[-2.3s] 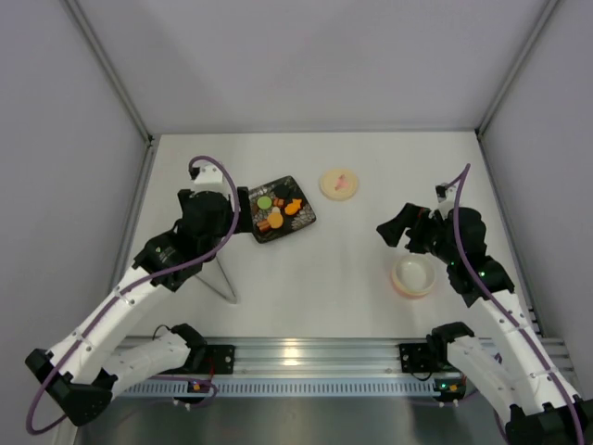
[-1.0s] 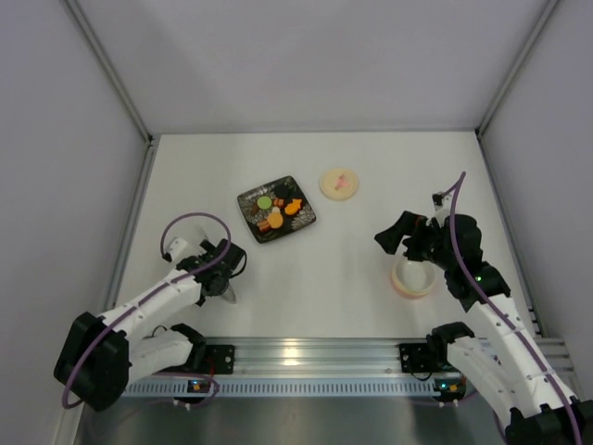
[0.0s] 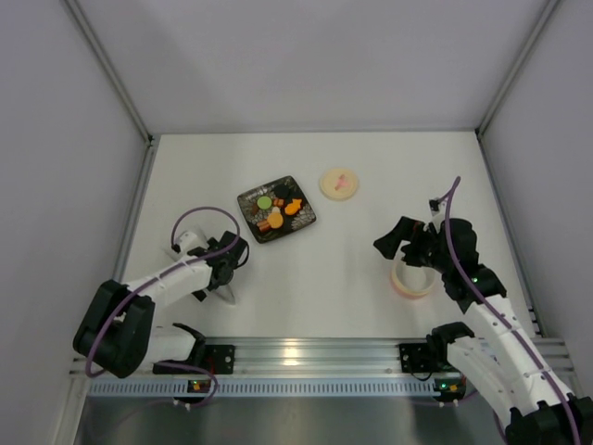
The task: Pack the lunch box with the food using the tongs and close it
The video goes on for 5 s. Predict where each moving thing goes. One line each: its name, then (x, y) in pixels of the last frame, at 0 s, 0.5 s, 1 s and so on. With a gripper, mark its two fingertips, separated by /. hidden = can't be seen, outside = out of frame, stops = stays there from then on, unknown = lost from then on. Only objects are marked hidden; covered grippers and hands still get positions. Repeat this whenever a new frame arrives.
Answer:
metal tongs: (206, 266) (206, 266) (206, 266) (210, 265) (213, 246) (218, 225) (234, 221) (244, 228) (246, 236) (246, 243) (247, 246)
robot's left gripper: (199, 289)/(221, 267) (203, 289)/(224, 267) (203, 290)/(223, 269) (205, 286)/(219, 272) (215, 257)/(228, 248) (216, 244)/(229, 237) (231, 230)/(246, 227) (238, 240)/(253, 239) (236, 251)/(250, 251) stops

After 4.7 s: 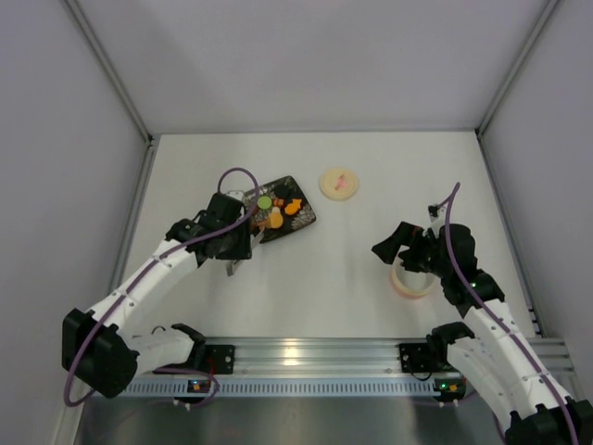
metal tongs: (246, 245) (247, 246) (247, 239) (256, 231) (314, 245) (369, 265) (381, 276) (383, 277) (382, 275) (326, 230) (285, 218)
brown and orange striped meat piece: (263, 225) (262, 225) (261, 216) (273, 207) (339, 223) (400, 247) (410, 260) (406, 277) stops
robot's left gripper: (236, 254)/(250, 254) (239, 255)/(249, 255) (240, 247)/(250, 247) (245, 240)/(255, 240) (303, 247)/(313, 251) (359, 270)/(368, 277) (370, 281)/(379, 288) (371, 281)/(382, 290) (370, 280)/(382, 289) (333, 243)/(345, 248) (261, 232)/(275, 232)
robot's right gripper: (374, 247)/(399, 253) (374, 247)/(399, 253) (374, 248)/(399, 253) (379, 231)/(405, 237) (398, 215)/(428, 223) (413, 218)/(445, 227) (413, 220)/(445, 229) (413, 220)/(445, 229) (413, 220)/(445, 229) (411, 222)/(443, 231) (405, 227)/(436, 236)

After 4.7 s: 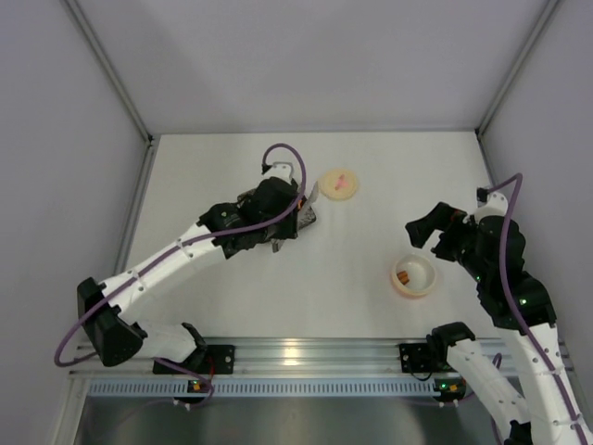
metal tongs: (292, 213) (279, 223) (266, 232) (267, 236) (267, 232) (321, 244) (354, 258) (375, 272) (387, 280) (385, 277) (328, 242)
round orange cookie: hidden hidden hidden hidden (275, 213) (338, 222) (375, 237) (399, 254) (412, 270) (411, 279) (411, 280)
robot's left gripper: (283, 224)/(297, 226) (257, 237)/(271, 237) (256, 241)/(271, 241) (256, 244)/(271, 245) (258, 245)/(270, 245) (298, 241)/(310, 245) (363, 273)/(374, 281) (374, 281)/(385, 290) (373, 282)/(386, 292) (374, 281)/(387, 291) (332, 246)/(347, 252)

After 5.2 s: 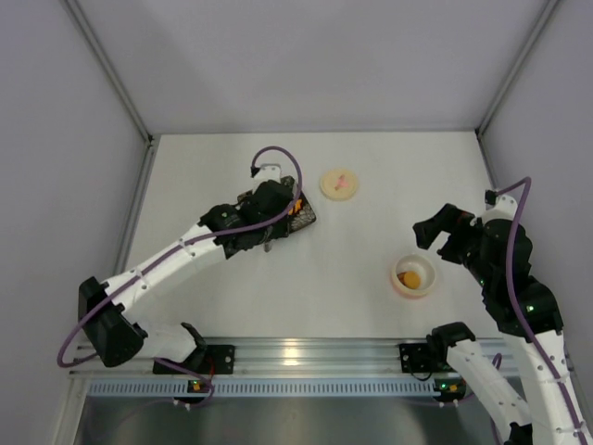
metal tongs: (280, 213) (254, 215) (253, 225) (253, 227) (255, 226) (318, 226) (376, 268) (393, 281) (391, 274) (357, 249) (297, 231)
dark brown oval food piece: hidden hidden hidden hidden hidden hidden (400, 248) (419, 268) (425, 282) stops
robot's left gripper: (268, 224)/(284, 224) (242, 227)/(257, 226) (244, 234)/(258, 233) (246, 236)/(256, 235) (248, 236)/(256, 235) (316, 231)/(324, 234) (370, 274)/(377, 279) (385, 287)/(392, 292) (387, 284)/(398, 292) (336, 243)/(349, 247) (263, 228)/(276, 228)
robot's right gripper: (416, 224)/(450, 235) (414, 225)/(447, 235) (413, 227)/(446, 237) (413, 228)/(445, 238) (413, 228)/(445, 238) (413, 228)/(446, 238) (427, 221)/(462, 234) stops

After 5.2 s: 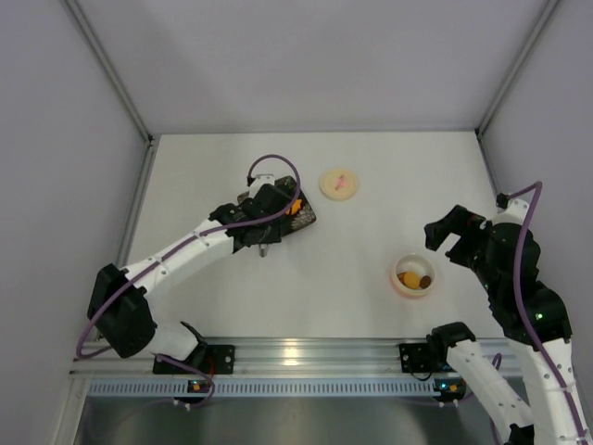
metal tongs: (269, 222) (272, 227) (273, 228) (276, 227) (304, 236) (372, 267) (389, 277) (389, 277) (389, 276) (378, 268) (297, 216)
cream oval food piece: hidden hidden hidden hidden hidden (396, 246) (413, 257) (412, 261) (409, 268) stops
robot's left gripper: (260, 234)/(274, 234) (264, 236)/(276, 236) (265, 236)/(275, 236) (262, 235)/(270, 235) (299, 240)/(308, 242) (366, 276)/(375, 282) (379, 282)/(387, 288) (378, 282)/(386, 288) (376, 280)/(387, 287) (375, 278)/(386, 285) (282, 220)/(296, 220)

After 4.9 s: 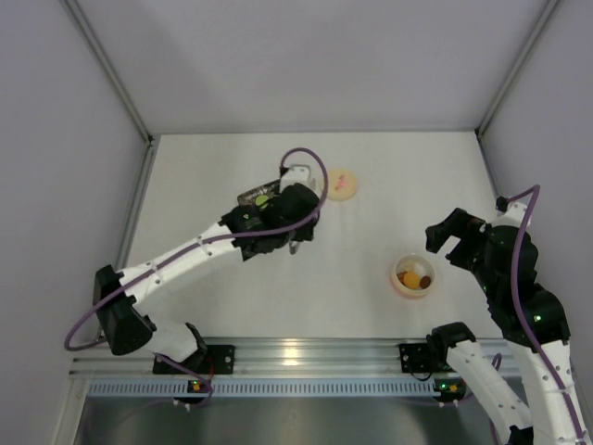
metal tongs: (306, 217) (270, 214) (271, 218) (272, 218) (297, 221) (353, 251) (384, 274) (391, 279) (397, 283) (350, 253) (273, 216)
small red and orange bacon roll: hidden hidden hidden hidden (331, 195) (374, 225) (410, 252) (416, 259) (423, 267) stops
robot's left gripper: (298, 225)/(312, 227) (257, 225)/(270, 223) (263, 227)/(276, 226) (266, 228)/(275, 228) (274, 220)/(283, 220) (357, 263)/(365, 268) (382, 286)/(390, 291) (385, 287)/(396, 294) (384, 285)/(396, 293) (318, 217)/(333, 220) (265, 228)/(280, 227)

